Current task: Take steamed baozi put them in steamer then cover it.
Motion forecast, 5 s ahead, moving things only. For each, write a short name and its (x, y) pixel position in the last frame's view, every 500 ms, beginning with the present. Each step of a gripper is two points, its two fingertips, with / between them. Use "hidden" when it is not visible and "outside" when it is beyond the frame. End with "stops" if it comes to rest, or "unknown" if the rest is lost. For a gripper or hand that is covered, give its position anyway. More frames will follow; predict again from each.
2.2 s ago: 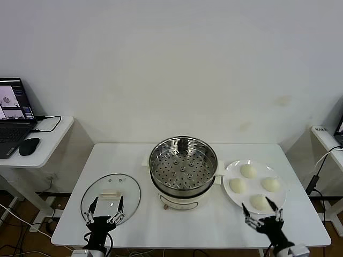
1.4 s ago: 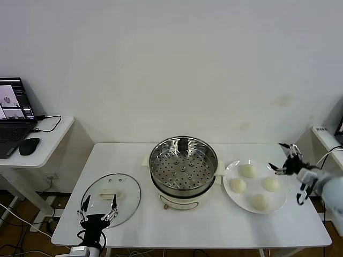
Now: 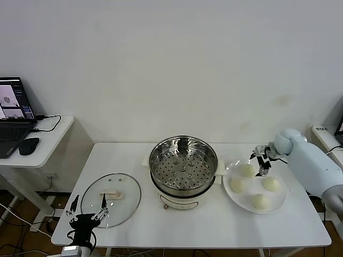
white baozi: (248, 171) (248, 171) (248, 171) (248, 169) (245, 149) (219, 132) (187, 130) (183, 145) (182, 151) stops
left gripper: (79, 194)/(105, 193) (79, 194)/(105, 193) (80, 194)/(105, 193) (80, 194)/(106, 192) (80, 193)/(106, 191) (77, 192)/(103, 190) (72, 192)/(99, 189) (71, 192)/(99, 188) (71, 191)/(99, 188) (70, 189)/(98, 185) (69, 187)/(97, 183)
right gripper: (256, 176)/(250, 159) (253, 176)/(248, 161) (251, 177)/(247, 163) (251, 175)/(248, 162) (248, 154)/(244, 141) (222, 136)/(216, 124) (191, 134)/(182, 123) (191, 147)/(177, 140) (192, 152)/(176, 144) (203, 150)/(185, 136) (224, 151)/(212, 131)

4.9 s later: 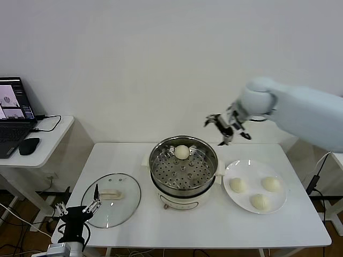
white baozi: (238, 185) (238, 185) (238, 185) (238, 185) (238, 185) (238, 185) (241, 178) (241, 163) (210, 137) (174, 151) (166, 163)
left gripper: (69, 186)/(97, 183) (70, 187)/(97, 184) (70, 188)/(97, 185) (70, 189)/(97, 186) (70, 190)/(97, 187) (70, 191)/(97, 187) (70, 189)/(98, 186) (70, 187)/(97, 184) (66, 184)/(94, 180) stops
right gripper: (219, 145)/(205, 126) (247, 173)/(239, 152) (249, 182)/(242, 162) (245, 187)/(239, 168) (240, 191)/(235, 174) (239, 192)/(235, 176) (243, 185)/(240, 171) (243, 169)/(239, 155) (212, 145)/(209, 129) (176, 158)/(173, 142) (167, 171)/(165, 154)

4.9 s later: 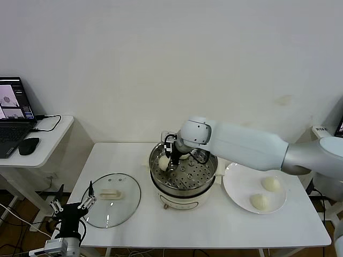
white baozi: (260, 202) (260, 202) (260, 202) (260, 202) (260, 202) (260, 202) (260, 193) (261, 182) (261, 170) (235, 142) (191, 151)
left gripper: (63, 184)/(91, 180) (65, 185)/(93, 181) (68, 183)/(95, 179) (69, 185)/(96, 182) (69, 187)/(96, 184) (68, 189)/(95, 186) (68, 188)/(96, 185) (68, 187)/(96, 184) (69, 187)/(96, 183) (67, 186)/(95, 183) (62, 187)/(90, 183)
right gripper: (167, 171)/(166, 155) (165, 172)/(162, 153) (183, 161)/(179, 140) (247, 168)/(241, 145) (256, 187)/(250, 165) (266, 206)/(259, 185) (266, 201)/(261, 182) (264, 189)/(260, 172) (262, 177)/(260, 163) (236, 150)/(234, 135) (196, 158)/(188, 143)

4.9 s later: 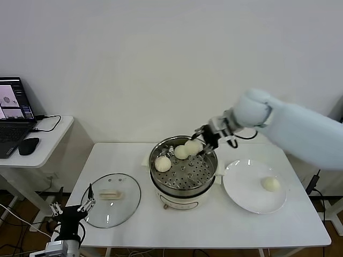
white baozi: (193, 147) (182, 169) (183, 181) stops
white baozi: (271, 184) (271, 184) (271, 184) (271, 184) (271, 184) (271, 184) (271, 184) (271, 184) (271, 184) (271, 178) (255, 153)
left gripper: (62, 187)/(91, 183) (59, 186)/(87, 182) (59, 187)/(87, 183) (61, 185)/(89, 182) (63, 183)/(91, 180) (65, 184)/(93, 181) (67, 184)/(95, 182) (69, 185)/(96, 182) (69, 185)/(97, 183) (70, 184)/(98, 182) (71, 182)/(99, 180)
right gripper: (198, 154)/(191, 139) (190, 173)/(176, 162) (192, 184)/(176, 176) (197, 178)/(178, 166) (214, 157)/(200, 139) (238, 170)/(228, 151) (262, 182)/(257, 163) (275, 190)/(272, 171) (272, 189)/(271, 175) (272, 184)/(271, 172) (255, 159)/(255, 147)

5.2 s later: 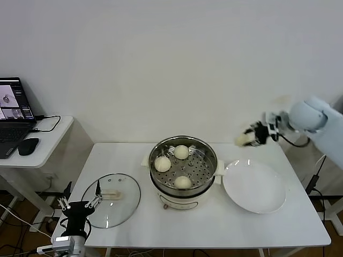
white baozi: (244, 139) (199, 143) (195, 156) (198, 163) stops
left gripper: (71, 181)/(99, 179) (69, 181)/(97, 179) (70, 182)/(97, 180) (70, 182)/(98, 180) (71, 182)/(99, 179) (72, 181)/(98, 182) (72, 181)/(96, 186) (87, 188)/(101, 198) (100, 191)/(105, 203) (104, 184)/(106, 197) (107, 177)/(107, 193)
right gripper: (244, 145)/(244, 133) (200, 148)/(202, 135) (196, 162)/(197, 149) (198, 169)/(199, 155) (199, 161)/(202, 143) (217, 157)/(228, 143) (240, 155)/(260, 148) (265, 161)/(289, 159) (281, 170)/(308, 171) (287, 176)/(315, 178) (287, 178)/(315, 182)

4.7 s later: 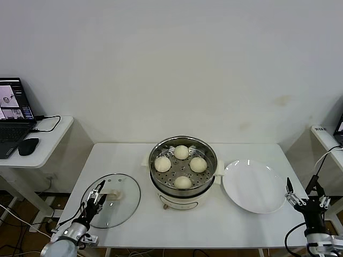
glass lid with cream handle: (111, 200) (111, 200) (112, 198) (112, 198) (108, 196) (87, 186) (98, 169) (128, 156) (158, 156) (181, 159) (183, 162)
left gripper: (105, 180)/(106, 194) (108, 175)/(108, 192) (111, 177)/(111, 187) (110, 181)/(110, 185) (105, 178)/(105, 183) (83, 167)/(83, 171) (91, 147)/(91, 151) (124, 133)/(124, 138) (155, 133)/(155, 138) (179, 137)/(179, 141) (181, 140)/(181, 145)
right gripper: (288, 177)/(316, 180) (286, 179)/(314, 183) (284, 180)/(312, 184) (281, 180)/(309, 183) (276, 180)/(303, 182) (271, 179)/(298, 180) (264, 182)/(290, 183) (253, 185)/(278, 185) (248, 186)/(273, 186) (245, 187)/(270, 187) (244, 188)/(269, 187)

